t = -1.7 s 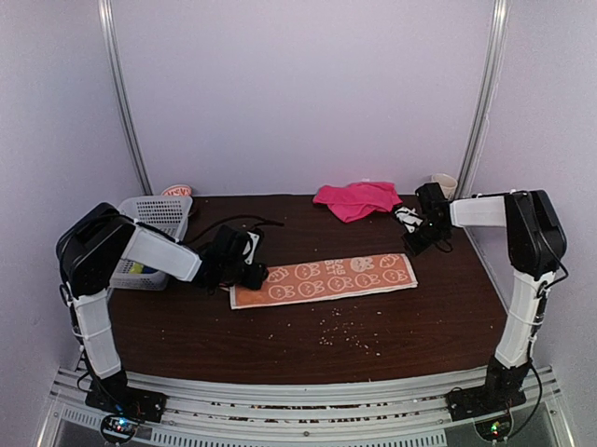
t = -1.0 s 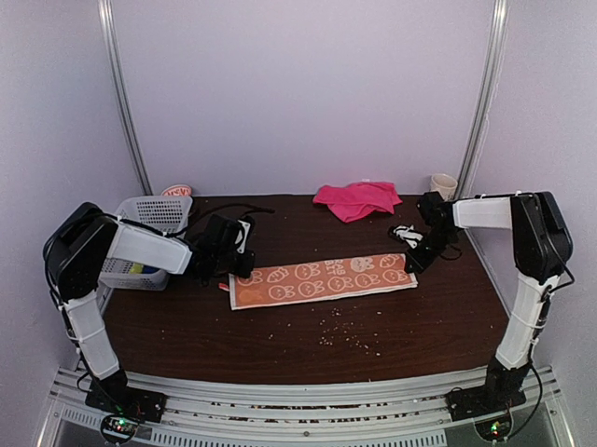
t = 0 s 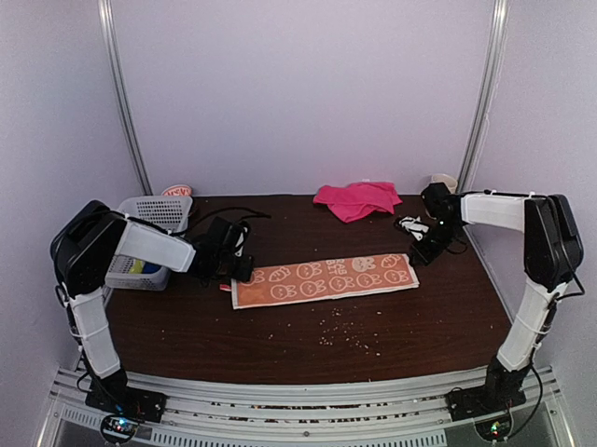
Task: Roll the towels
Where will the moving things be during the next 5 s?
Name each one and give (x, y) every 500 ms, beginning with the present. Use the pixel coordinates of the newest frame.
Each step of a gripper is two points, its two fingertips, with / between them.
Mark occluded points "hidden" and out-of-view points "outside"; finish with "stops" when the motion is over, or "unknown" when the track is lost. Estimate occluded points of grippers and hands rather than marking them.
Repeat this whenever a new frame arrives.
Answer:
orange rabbit-print towel: (324, 280) (324, 280) (324, 280) (324, 280) (324, 280) (323, 280) (324, 279) (337, 278) (363, 274) (350, 275) (339, 277)
robot's left gripper: (234, 261)/(253, 267) (230, 246)/(252, 252) (221, 251)/(244, 258) (219, 251)/(243, 258) (217, 251)/(242, 258) (218, 252)/(242, 258) (216, 254)/(241, 261) (213, 256)/(238, 263) (208, 261)/(233, 268) (209, 263)/(234, 269) (207, 271)/(232, 277)
robot's right gripper: (411, 264)/(416, 260) (412, 243)/(437, 227) (409, 263)/(428, 260) (408, 277)/(422, 277) (406, 277)/(417, 277) (407, 277)/(413, 278) (410, 276)/(410, 276) (429, 268)/(429, 268) (442, 241)/(443, 241) (382, 235)/(382, 235) (339, 259)/(339, 259)

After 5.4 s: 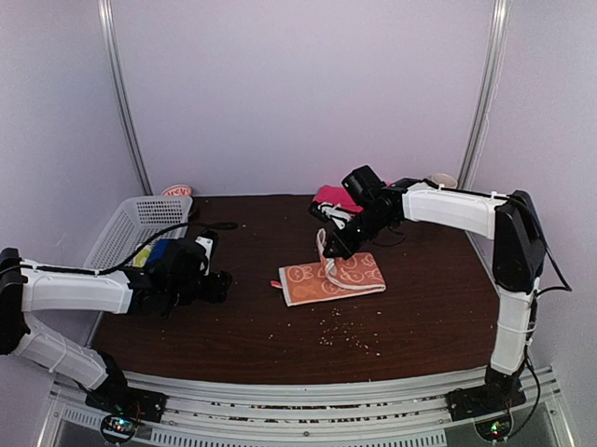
robot's left gripper: (206, 272)/(231, 279) (207, 275)/(232, 282) (207, 277)/(233, 284) (207, 276)/(233, 283) (207, 275)/(235, 283) (245, 263)/(271, 269) (316, 272)/(328, 275) (312, 291)/(324, 294) (294, 295)/(304, 297) (281, 279)/(298, 283) (282, 266)/(294, 267)
robot's right gripper: (325, 255)/(325, 255) (318, 266)/(318, 266) (313, 268)/(313, 268) (310, 275)/(310, 275) (298, 276)/(306, 268) (322, 251)/(329, 245) (350, 254)/(353, 253) (351, 263)/(354, 262) (355, 261)/(357, 260) (354, 260)/(356, 259) (354, 250)/(357, 249)

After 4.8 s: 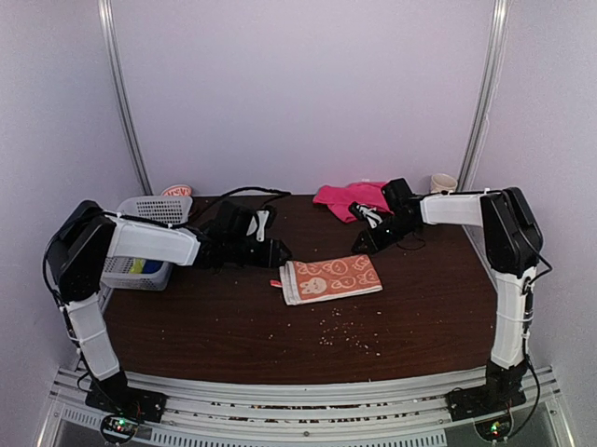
robot's left gripper: (279, 255)/(292, 257) (286, 270)/(297, 270) (288, 271)/(290, 271) (284, 274)/(284, 274) (274, 269)/(289, 269) (278, 268)/(296, 269) (286, 285)/(302, 284) (288, 290)/(303, 289) (289, 293)/(304, 291) (290, 292)/(302, 292) (293, 291)/(294, 291)
robot's right gripper: (354, 251)/(356, 249) (354, 253)/(357, 252) (355, 255)/(357, 254) (359, 258)/(360, 257) (356, 260)/(359, 258) (360, 247)/(366, 243) (360, 268)/(366, 264) stops

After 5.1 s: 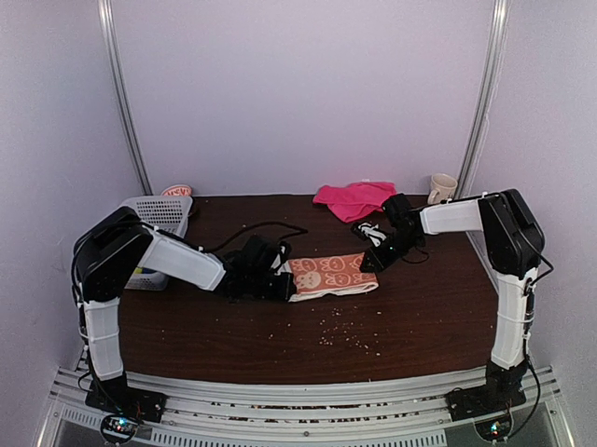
robot's left gripper: (292, 291)/(294, 291) (271, 292)/(294, 296) (278, 256)/(302, 261) (296, 256)/(300, 257) (292, 264)/(299, 265) (281, 242)/(304, 245) (293, 273)/(301, 275) (291, 285)/(298, 287) (288, 286)/(297, 288) (279, 284)/(294, 288) (277, 249)/(300, 254)
robot's right gripper: (361, 270)/(365, 268) (362, 272)/(366, 268) (362, 265)/(367, 259) (363, 278)/(363, 277) (369, 288)/(369, 288) (364, 263)/(366, 262) (349, 247)/(351, 247) (347, 251)/(349, 251) (353, 257)/(355, 257) (354, 255)/(357, 255) (357, 235)/(362, 234)

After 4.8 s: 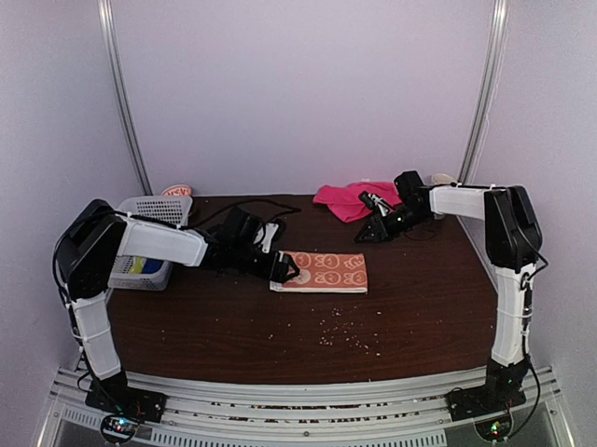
orange rabbit-print towel: (318, 272) (318, 272) (316, 270) (315, 270) (332, 266) (349, 261) (362, 257) (359, 258) (356, 259) (352, 261) (348, 264)
robot's left gripper: (276, 268)/(298, 273) (283, 244)/(298, 246) (282, 252)/(299, 254) (270, 225)/(296, 228) (245, 255)/(272, 260) (253, 264)/(281, 270) (257, 269)/(285, 275) (251, 276)/(279, 284) (248, 279)/(276, 286) (242, 266)/(270, 280) (268, 249)/(289, 282)
robot's right gripper: (356, 241)/(362, 240) (358, 256)/(361, 255) (354, 258)/(358, 257) (328, 257)/(333, 254) (328, 256)/(333, 254) (365, 246)/(374, 248) (380, 244)/(389, 239) (403, 271)/(412, 261) (382, 284)/(389, 272) (327, 290)/(333, 276) (366, 274)/(377, 237)

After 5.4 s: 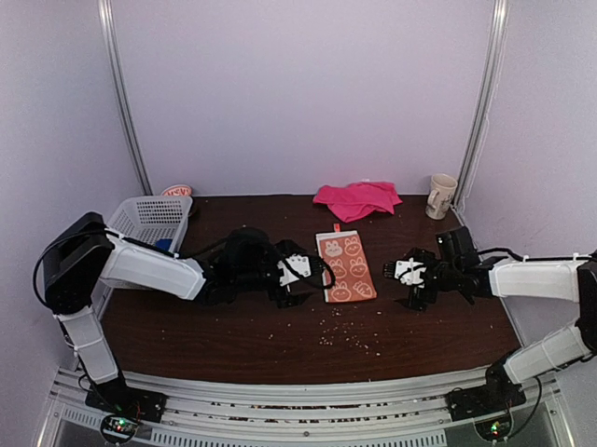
robot's left gripper: (306, 253)/(313, 293) (330, 282)/(327, 312) (337, 290)/(334, 309) (334, 302)/(334, 303) (331, 302)/(331, 302) (331, 300)/(331, 300) (330, 292)/(331, 293) (327, 297)/(327, 297) (321, 291)/(322, 312) (317, 288)/(318, 317) (325, 284)/(326, 309)
robot's right gripper: (395, 299)/(400, 262) (385, 304)/(385, 268) (381, 315)/(377, 282) (380, 313)/(377, 280) (380, 316)/(375, 282) (369, 314)/(362, 282) (363, 309)/(358, 283) (363, 302)/(362, 290) (363, 300)/(363, 298) (362, 296)/(362, 294) (367, 300)/(367, 299)

